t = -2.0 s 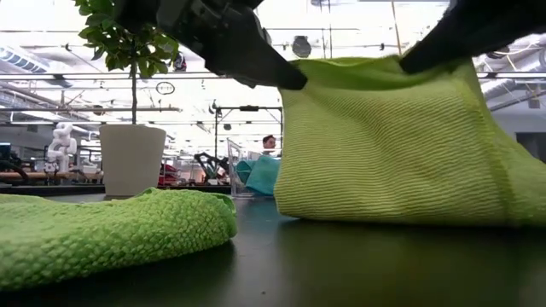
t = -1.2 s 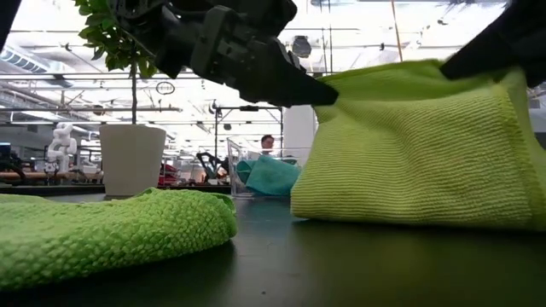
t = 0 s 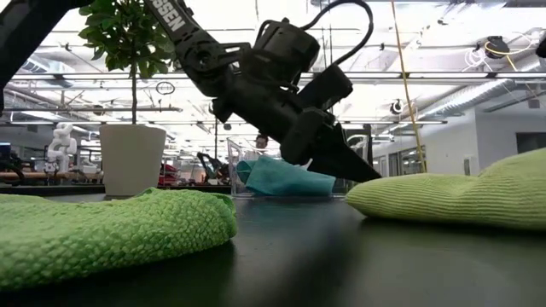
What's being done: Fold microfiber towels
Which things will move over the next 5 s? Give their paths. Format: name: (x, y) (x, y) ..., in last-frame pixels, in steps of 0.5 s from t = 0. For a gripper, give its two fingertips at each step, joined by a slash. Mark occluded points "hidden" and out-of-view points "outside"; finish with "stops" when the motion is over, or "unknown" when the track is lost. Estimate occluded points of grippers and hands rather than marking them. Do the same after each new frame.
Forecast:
yellow-green ribbed towel: (469, 194) (469, 194) (468, 197) (466, 200) (463, 202) (458, 203) (463, 203) (468, 203) stops
left gripper: (381, 183)/(383, 180) (372, 177)/(375, 170) (350, 159)/(355, 153) (329, 142)/(335, 136) (315, 133)/(323, 127) (313, 134)/(321, 128) (308, 132)/(316, 125) (304, 139)/(310, 133) (314, 173)/(328, 153) (332, 183)/(351, 163) (325, 179)/(352, 140)
right gripper: (544, 158)/(544, 149) (489, 105)/(484, 99) (478, 114)/(467, 108) (467, 123)/(451, 117) (458, 142)/(437, 135) (454, 176)/(425, 169) (449, 185)/(420, 179) (462, 144)/(435, 145) (515, 119)/(487, 113) outside outside

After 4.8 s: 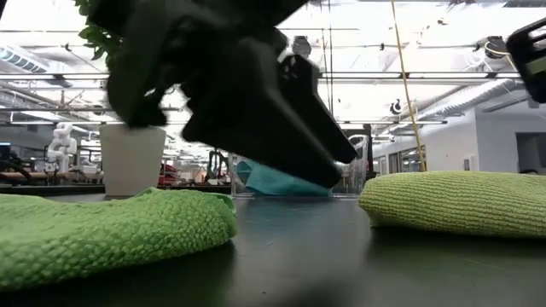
yellow-green ribbed towel: (469, 203) (469, 203) (456, 203) (456, 202) (456, 202) (456, 191) (458, 169) (461, 159) (461, 162) (459, 162) (451, 151)
bright green textured towel: (107, 232) (107, 232) (109, 244) (115, 238) (118, 235) (118, 232) stops
left gripper: (335, 183)/(353, 159) (311, 173)/(349, 111) (345, 227)/(381, 148) (351, 223)/(374, 165) (354, 212)/(364, 178) (358, 179)/(358, 160) (373, 135)/(371, 117) (391, 112)/(388, 96) (389, 115)/(387, 100) (389, 112)/(387, 97) (388, 84)/(387, 69)
right gripper: outside outside (485, 194)/(444, 179) (472, 191)/(434, 179) (471, 170)/(428, 169) (504, 135)/(458, 139) (537, 124)/(503, 117) outside outside outside outside

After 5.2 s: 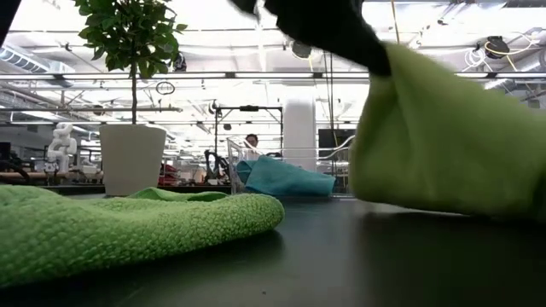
yellow-green ribbed towel: (448, 147) (446, 143) (445, 139) (443, 136) (437, 143) (420, 161) (404, 175) (425, 180) (440, 170) (444, 160) (452, 174)
left gripper: (387, 73)/(386, 58) (368, 83)/(370, 71) (350, 93)/(353, 84) (331, 102)/(336, 95) (318, 103)/(325, 97) (318, 105)/(325, 99) (325, 118)/(331, 112) (345, 160)/(351, 155) (353, 168)/(359, 162) (355, 170)/(361, 164) (357, 183)/(363, 178)
right gripper: outside outside outside outside outside (516, 189)/(488, 172) (486, 217)/(461, 200) (508, 208)/(482, 193) (525, 188)/(499, 175) outside outside

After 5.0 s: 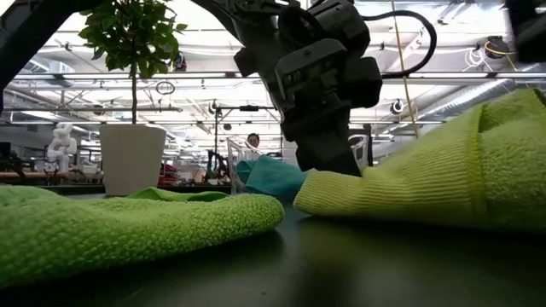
yellow-green ribbed towel: (452, 174) (439, 200) (441, 202) (438, 203) (432, 201) (427, 199) (427, 200) (430, 202) (437, 198) (446, 189) (448, 188)
left gripper: (357, 183)/(363, 178) (364, 185)/(369, 180) (355, 188)/(360, 183) (343, 188)/(349, 183) (350, 153)/(355, 148) (363, 114)/(370, 108) (370, 135)/(377, 127) (341, 178)/(346, 170) (330, 196)/(334, 188) stops
right gripper: outside (461, 188)/(444, 182) (461, 193)/(445, 188) (461, 193)/(446, 188) (464, 194)/(450, 190) (465, 194)/(453, 192) (465, 194)/(453, 192) (465, 194)/(453, 192) outside outside outside

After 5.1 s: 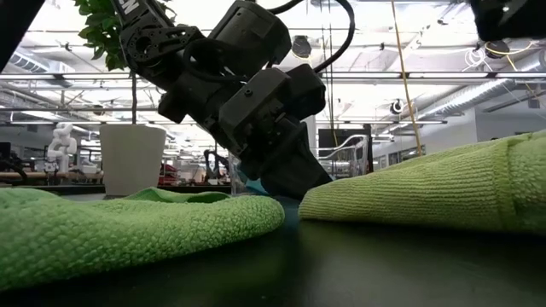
yellow-green ribbed towel: (448, 188) (449, 186) (444, 189) (438, 192) (427, 193) (421, 179) (402, 143) (366, 105) (323, 81) (303, 111) (297, 126)
left gripper: (334, 196)/(338, 189) (337, 196)/(341, 189) (337, 199)/(342, 188) (335, 204)/(343, 190) (338, 206)/(344, 193) (321, 186)/(328, 175) (278, 137)/(285, 127) (253, 132)/(261, 123) (235, 128)/(243, 120) (200, 40)/(206, 34) (158, 49)/(173, 35)
right gripper: outside (511, 142)/(463, 113) (483, 210)/(438, 171) (476, 212)/(441, 174) (445, 213)/(422, 174) (429, 191)/(426, 162) (407, 139)/(408, 114) (368, 97)/(372, 80) (325, 77)/(329, 67) (304, 106)/(309, 97) (298, 122)/(303, 113)

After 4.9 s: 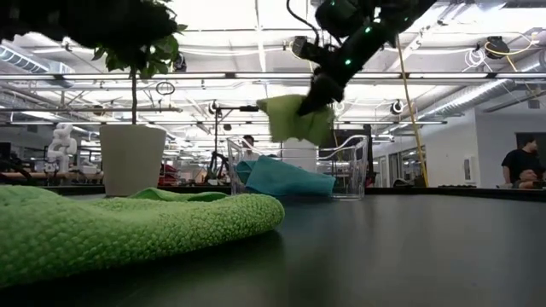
yellow-green ribbed towel: (299, 119) (296, 152) (302, 169) (306, 174) stops
left gripper: (169, 32)/(176, 26) (136, 83)/(165, 55) (137, 86)/(162, 59) (137, 89)/(165, 61) (138, 87)/(166, 59) (142, 77)/(166, 47) (131, 64)/(155, 36) (111, 48)/(137, 26) (94, 37)/(119, 19) (90, 43)/(116, 34) (90, 36)/(118, 26)
right gripper: (299, 114)/(305, 105) (297, 147)/(303, 138) (306, 167)/(312, 157) (311, 159)/(318, 149) (315, 117)/(321, 109) (358, 44)/(364, 39) outside outside outside outside outside

